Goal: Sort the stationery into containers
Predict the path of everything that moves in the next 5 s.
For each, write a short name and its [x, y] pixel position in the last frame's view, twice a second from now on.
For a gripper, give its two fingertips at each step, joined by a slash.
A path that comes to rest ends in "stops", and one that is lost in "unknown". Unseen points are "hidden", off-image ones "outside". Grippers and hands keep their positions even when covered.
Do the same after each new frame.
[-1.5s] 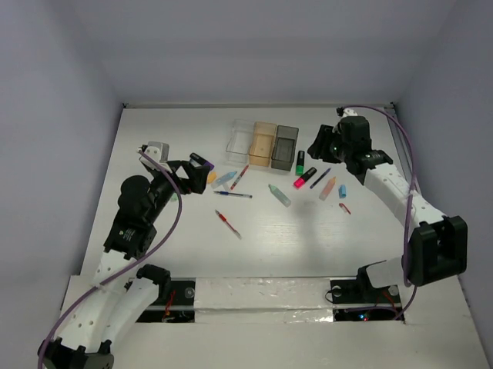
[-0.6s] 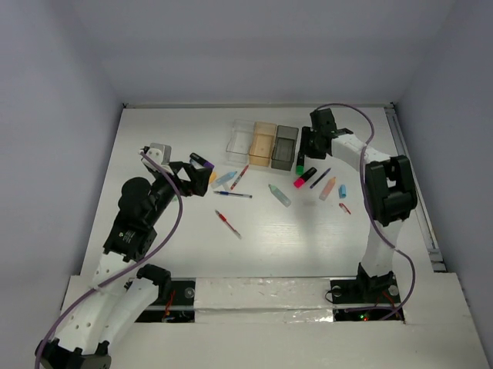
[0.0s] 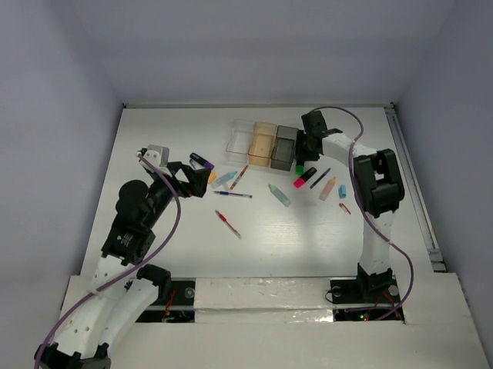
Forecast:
green-capped black highlighter: [300, 163] [286, 153] [272, 142] [263, 140] [262, 147] stops
pink-capped black highlighter: [305, 178] [305, 178] [305, 178] [305, 178] [305, 178] [305, 178] [305, 178] [306, 176] [309, 163] [296, 155] [278, 149]
robot's right gripper: [298, 158]/[306, 159] [303, 151]/[309, 152] [277, 107]/[282, 108] [259, 129]/[271, 132] [283, 144]/[295, 145] [304, 171]/[315, 174] [301, 176]/[313, 179] [304, 172]/[312, 174] [306, 163]/[312, 164] [277, 116]/[283, 116] [263, 127]/[270, 128]

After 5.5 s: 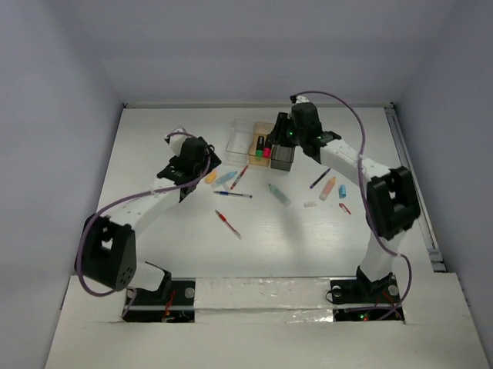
purple-capped black highlighter: hidden [202, 161] [202, 160] [204, 157] [205, 155] hidden [260, 137] [260, 137] [262, 140] [264, 145] [264, 146]
robot's left gripper: [199, 168]/[215, 157] [199, 162]/[212, 151] [198, 165]/[211, 155] [203, 163]/[212, 157] [203, 158]/[207, 155] [211, 124]/[217, 121] [259, 132]/[264, 133] [260, 136]/[266, 137] [254, 134]/[269, 136] [226, 109]/[246, 111] [192, 149]/[213, 148]
robot's right gripper: [268, 136]/[275, 137] [275, 155]/[280, 154] [274, 158]/[279, 158] [274, 158]/[279, 158] [275, 158]/[281, 157] [283, 162]/[289, 161] [298, 164]/[304, 164] [299, 166]/[305, 167] [299, 171]/[305, 171] [288, 179]/[289, 178] [238, 197]/[242, 194]

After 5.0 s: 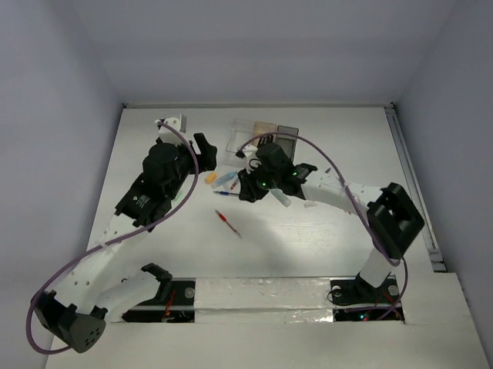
blue-grip ballpoint pen: [233, 194] [233, 194] [233, 194] [232, 195] [228, 183] [216, 152] [216, 162] [213, 161] [206, 165] [176, 152] [180, 144]
robot's left gripper: [193, 148]/[215, 147] [171, 142]/[199, 141] [173, 142]/[201, 143] [173, 143]/[201, 144] [172, 164]/[196, 161] [200, 178]/[216, 176] [213, 172]/[225, 171] [220, 168]/[224, 168] [212, 172]/[214, 171] [180, 161]/[182, 160] [187, 151]/[189, 151]
robot's right gripper: [240, 197]/[243, 193] [223, 191]/[226, 186] [218, 195]/[221, 189] [221, 193]/[221, 193] [214, 174]/[215, 174] [207, 142]/[208, 142] [209, 144]/[209, 144] [209, 145]/[209, 145] [207, 148]/[212, 146] [212, 140]/[212, 140] [191, 165]/[199, 160]

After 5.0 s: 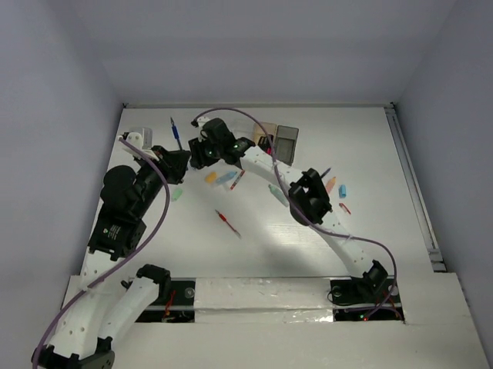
blue-grip ballpoint pen: [180, 144] [185, 144] [185, 147] [184, 150] [184, 152] [186, 155] [200, 166] [205, 171] stops
small blue pen cap: hidden hidden hidden hidden hidden [222, 175] [247, 191] hidden hidden hidden [256, 207]
robot's left gripper: [187, 151]/[189, 151] [195, 152]/[197, 152] [194, 152]/[196, 153] [195, 157]/[197, 157] [195, 159]/[197, 160] [194, 160]/[196, 161] [211, 174]/[213, 174] [211, 179]/[212, 180] stops
robot's right gripper: [191, 165]/[199, 160] [191, 166]/[200, 160] [191, 164]/[199, 160] [193, 162]/[195, 161] [199, 170]/[200, 169] [207, 168]/[209, 167] [258, 202]/[260, 201] [255, 211]/[261, 210] [251, 207]/[259, 205] [254, 209]/[260, 207] [256, 211]/[262, 209]

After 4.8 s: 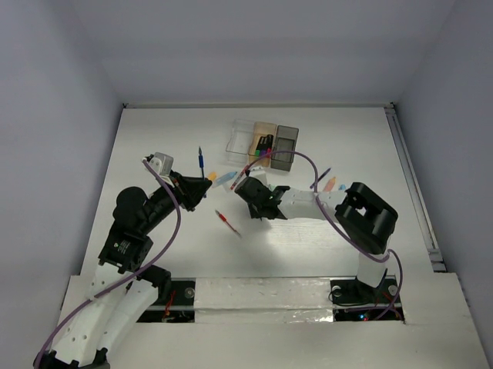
blue-grip ballpoint pen: [203, 172] [208, 178] [213, 184] [216, 188] stops
small blue pen cap: [260, 216] [250, 194] [240, 172] [230, 158] [219, 156] [215, 157] [214, 159] [212, 159] [211, 157] [210, 157] [211, 161]
robot's left gripper: [209, 179]/[211, 180] [210, 179]/[211, 180] [221, 195]/[222, 196] [224, 199]/[225, 200] [223, 199]/[225, 199] [223, 198]/[224, 199] stops
robot's right gripper: [255, 209]/[261, 208] [259, 212]/[260, 212] [250, 179]/[251, 179] [225, 148]/[226, 148] [216, 149]/[217, 148] [215, 150]/[216, 150] [212, 154]/[213, 153] [210, 157]/[211, 156] [209, 149]/[210, 149] [208, 151]/[209, 151] [210, 155]/[211, 155]

